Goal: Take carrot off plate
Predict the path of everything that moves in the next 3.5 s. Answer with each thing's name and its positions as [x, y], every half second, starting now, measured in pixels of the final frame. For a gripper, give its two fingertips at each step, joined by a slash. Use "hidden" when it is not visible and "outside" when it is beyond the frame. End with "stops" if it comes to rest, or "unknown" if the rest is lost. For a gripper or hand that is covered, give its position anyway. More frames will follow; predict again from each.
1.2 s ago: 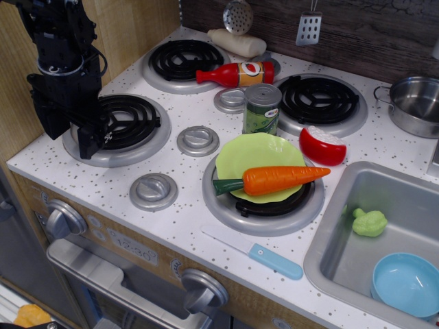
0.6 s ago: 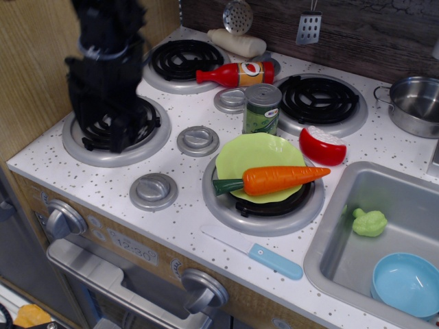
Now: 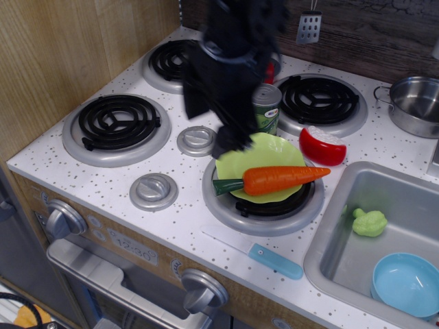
orange toy carrot: [270, 180] [270, 180] [270, 181] [269, 184] [250, 160] [200, 110] [167, 126] [181, 148]
black robot gripper: [193, 117]/[219, 156] [241, 145]/[267, 181] [263, 164]/[290, 197] [264, 171]/[286, 197] [247, 151]/[265, 171] [201, 103]/[215, 122] [163, 113]/[179, 134] [163, 127]/[184, 153]

